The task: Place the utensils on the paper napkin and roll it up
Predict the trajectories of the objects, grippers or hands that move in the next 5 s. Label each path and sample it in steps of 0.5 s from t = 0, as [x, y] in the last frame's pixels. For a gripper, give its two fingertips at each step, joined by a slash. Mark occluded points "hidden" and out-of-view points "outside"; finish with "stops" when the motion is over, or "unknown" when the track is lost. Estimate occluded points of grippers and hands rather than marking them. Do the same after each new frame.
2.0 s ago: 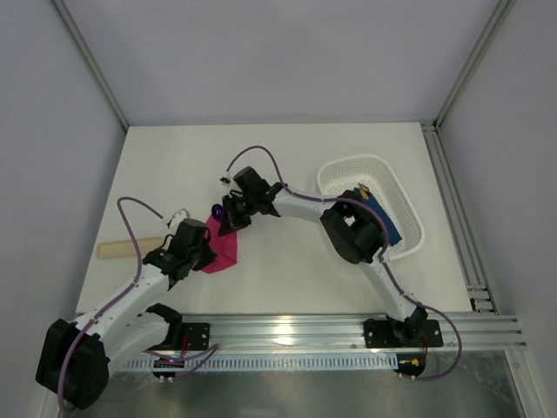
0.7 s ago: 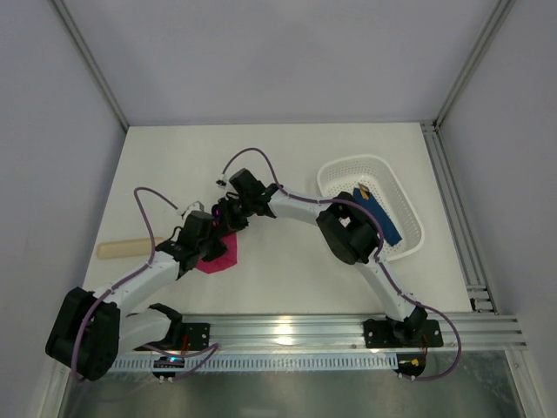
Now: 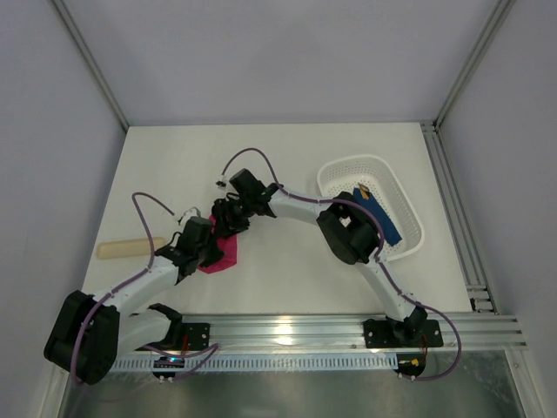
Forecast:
robot's left gripper: [222, 253]/[222, 253] [221, 256]/[221, 256] [220, 256]/[220, 256] [220, 257]/[220, 257] [211, 234]/[211, 234] [214, 241]/[214, 241] stops
robot's right gripper: [215, 239]/[225, 237] [228, 219]/[239, 218] [226, 236]/[226, 236] [221, 250]/[221, 250] [222, 255]/[222, 255] [221, 256]/[221, 256] [222, 257]/[222, 257] [224, 259]/[224, 259] [229, 270]/[229, 270] [232, 245]/[232, 245] [220, 213]/[222, 212]

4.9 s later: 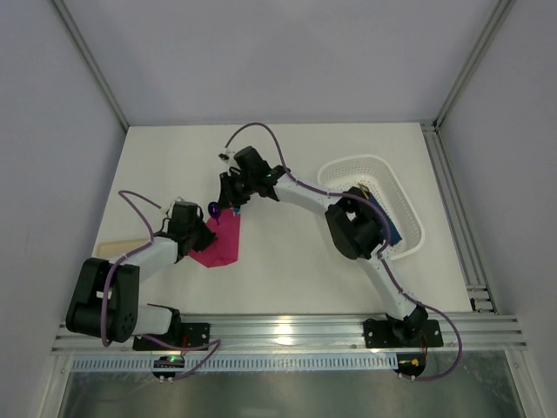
robot's right gripper: [218, 210]/[220, 209] [227, 217]/[227, 217] [242, 201]/[243, 200] [247, 191]/[247, 191] [243, 201]/[244, 201] [227, 206]/[227, 206] [218, 205]/[237, 200] [211, 208]/[231, 198] [216, 207]/[233, 198] stops

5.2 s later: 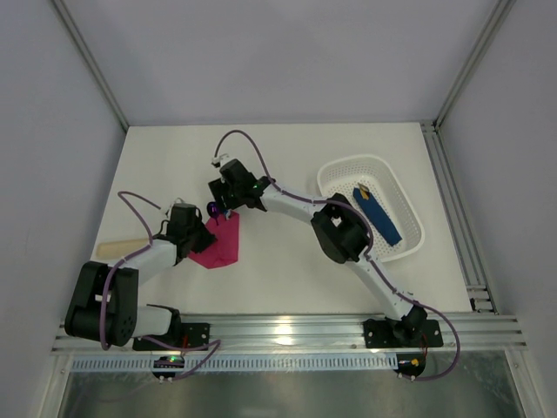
robot's left gripper: [215, 239]/[215, 239] [215, 239]/[215, 239] [214, 242]/[214, 242] [212, 245]/[214, 243] [203, 248]/[210, 242] [203, 243]/[207, 239] [205, 240]/[205, 240] stops
robot's right gripper: [218, 207]/[234, 200] [223, 204]/[240, 196] [228, 213]/[244, 206] [226, 213]/[242, 206] [225, 215]/[241, 208] [224, 215]/[239, 208] [220, 208]/[233, 203] [221, 212]/[235, 206] [213, 210]/[222, 206] [213, 215]/[222, 211] [213, 215]/[222, 211]

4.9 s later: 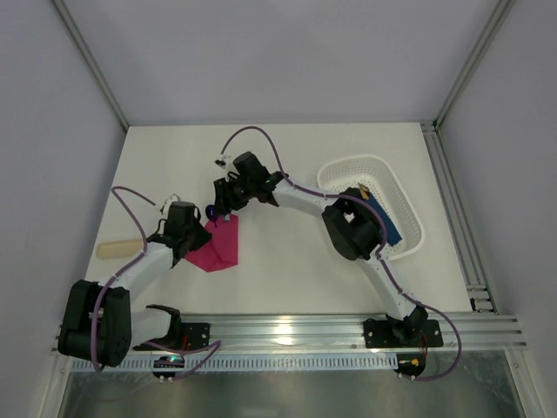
robot's left gripper: [207, 237]/[210, 235] [208, 237]/[208, 237] [207, 237]/[207, 237] [205, 238]/[205, 238] [203, 244]/[203, 244] [201, 250]/[201, 250] stops
robot's right gripper: [213, 215]/[222, 211] [214, 215]/[217, 213] [207, 226]/[207, 226] [213, 230]/[213, 230] [214, 228]/[214, 228] [214, 228]/[214, 228] [214, 229]/[214, 228] [214, 228]/[214, 228] [211, 212]/[211, 212] [219, 212]/[219, 212] [217, 228]/[217, 228]

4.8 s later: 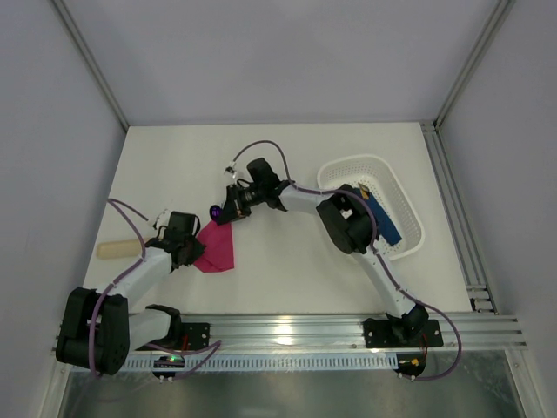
pink paper napkin: [214, 246] [214, 246] [214, 246] [214, 245] [215, 245] [217, 243] [220, 239] stops
purple spoon: [218, 235] [218, 235] [218, 235] [219, 235] [219, 234] [222, 231] [227, 228] [228, 226] stops
blue fork: [227, 233] [227, 233] [227, 233] [227, 232] [227, 232] [230, 230] [235, 227] [237, 226] stops
robot's left gripper: [199, 253]/[199, 253] [199, 253]/[199, 253] [197, 248]/[199, 246] [214, 236]/[214, 236] [216, 241]/[216, 241] [220, 236]/[220, 236] [224, 234]/[224, 234] stops
robot's right gripper: [218, 225]/[218, 225] [218, 234]/[218, 234] [218, 233]/[218, 233] [218, 233]/[218, 233] [218, 233]/[218, 233] [222, 227]/[222, 227] [236, 233]/[236, 233] [226, 242]/[226, 242] [230, 248]/[230, 248] [233, 251]/[233, 251] [227, 260]/[227, 260]

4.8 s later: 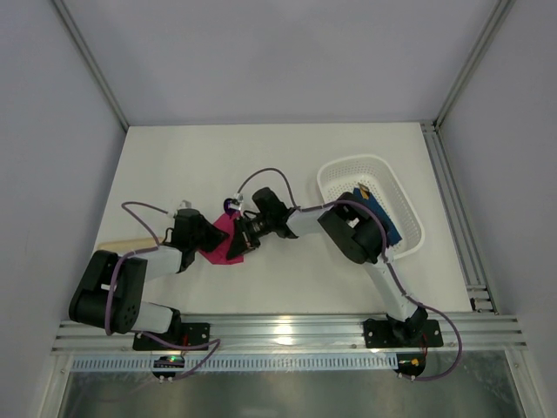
robot's right gripper: [228, 258]/[228, 258] [229, 262]/[229, 262] [234, 264]/[234, 264] [244, 260]/[244, 260] [228, 232]/[228, 232] [231, 245]/[231, 245] [231, 249]/[232, 249] [236, 254]/[236, 254] stops

